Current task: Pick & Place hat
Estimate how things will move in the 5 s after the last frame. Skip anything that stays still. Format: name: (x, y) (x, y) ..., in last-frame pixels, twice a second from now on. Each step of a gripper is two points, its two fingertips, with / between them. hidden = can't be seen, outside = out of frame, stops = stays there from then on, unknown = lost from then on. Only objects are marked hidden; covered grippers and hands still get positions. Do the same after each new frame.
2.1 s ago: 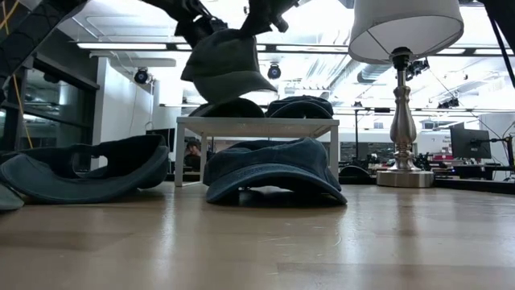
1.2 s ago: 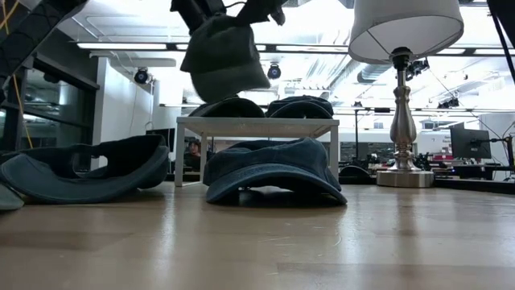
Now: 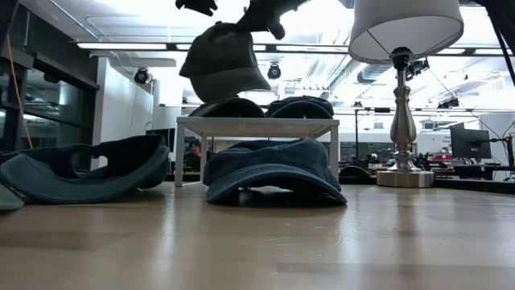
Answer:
olive green cap: (224, 63) (222, 77) (219, 88) (222, 94) (224, 97) stops
robot's left gripper: (213, 14)/(217, 8) (213, 14)/(217, 8) (213, 14)/(217, 8) (213, 14)/(217, 8) (213, 14)/(217, 8) (213, 15)/(217, 8) (209, 20)/(213, 13) (223, 13)/(227, 2) outside (258, 10)/outside (278, 4)/outside
robot's right gripper: (235, 31)/(235, 31) (234, 51)/(234, 51) (232, 71)/(232, 71) (238, 79)/(238, 79) (233, 77)/(236, 79) (234, 65)/(242, 72) (265, 33)/(270, 44) (303, 24)/(303, 37) (296, 29)/(295, 47) (364, 42)/(361, 66) (393, 82)/(396, 106)

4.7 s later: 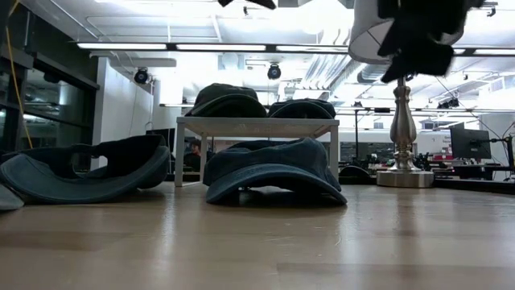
navy blue cap: (274, 171) (274, 171) (274, 171) (274, 171) (274, 171) (274, 171) (274, 171) (274, 171) (280, 173) (295, 174) (304, 175)
robot's left gripper: (274, 7)/outside (277, 6)/outside (271, 22)/(281, 6) (231, 32)/(236, 23) (201, 37)/(202, 31) (201, 36)/(200, 28) (201, 35)/(199, 28) (202, 35)/(200, 28) (202, 35)/(200, 28) (202, 35)/(201, 27) (212, 30)/(213, 20)
robot's right gripper: (381, 57)/(383, 80) (392, 91)/(394, 116) (366, 64)/(369, 89) (296, 93)/(302, 102) (283, 139)/(285, 132) (281, 142)/(281, 134) (280, 147)/(278, 141) (281, 148)/(279, 142) (295, 154)/(293, 151) (319, 158)/(319, 158) (329, 111)/(329, 111)

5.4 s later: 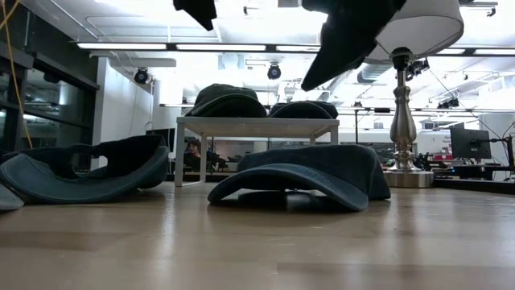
navy blue cap: (304, 175) (304, 175) (304, 175) (305, 175) (307, 176) (320, 176) (332, 172) (366, 137) (391, 102) (378, 99) (370, 92)
robot's left gripper: (211, 30)/(214, 19) (210, 31)/(214, 19) (209, 31)/(213, 20) (209, 31)/(213, 20) (209, 31)/(212, 20) (210, 31)/(213, 20) (219, 26)/(222, 15) (251, 0)/outside outside outside (349, 2)/outside
robot's right gripper: (305, 89)/(305, 89) (302, 99)/(302, 100) (308, 116)/(306, 117) (314, 161)/(313, 154) (318, 176)/(319, 169) (336, 183)/(336, 179) (354, 178)/(354, 178) (365, 56)/(365, 56) outside outside outside

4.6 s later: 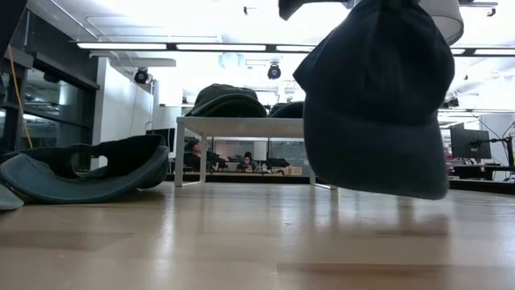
navy blue cap: (375, 98) (368, 91) (362, 84) (353, 79) (346, 78) (353, 68) (368, 50) (377, 37) (372, 37) (365, 39) (363, 42)
robot's left gripper: outside (350, 0)/outside outside outside outside outside outside outside outside outside outside

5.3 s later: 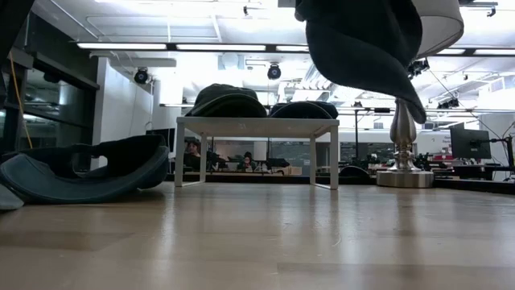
navy blue cap: (365, 42) (351, 41) (338, 39) (313, 44) (303, 55) (296, 59) (293, 55) (294, 55) (288, 48) (285, 47) (294, 41)
robot's left gripper: outside outside outside outside outside outside outside (285, 2)/outside (287, 2)/outside (287, 12)/(287, 10) (291, 8)/(291, 8)
robot's right gripper: outside outside outside outside (307, 15)/(307, 16) (298, 23)/(299, 23) (295, 22)/(296, 22) (292, 17)/(292, 18) (290, 11)/(290, 12) (289, 8)/(289, 9) (296, 5)/(297, 9)

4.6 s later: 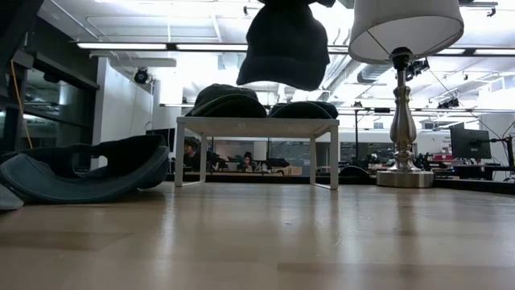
navy blue cap: (285, 47) (296, 40) (303, 36) (298, 43) (300, 52) (299, 64) (298, 76) (298, 83) (296, 84) (291, 86) (290, 87)
robot's left gripper: (287, 12)/(287, 12) (292, 7)/(292, 7) (298, 2)/(298, 2) (294, 1)/(294, 1) (296, 24)/(296, 23) (295, 37)/(295, 37) (294, 54)/(294, 54) (291, 58)/(292, 58) (290, 60)/(291, 59) stops
robot's right gripper: (289, 8)/(290, 10) outside/(302, 3) outside outside outside (358, 5)/(359, 9) (325, 37)/(325, 37) (321, 57)/(321, 57) (310, 83)/(310, 83) (303, 102)/(303, 102) (306, 108)/(306, 108)

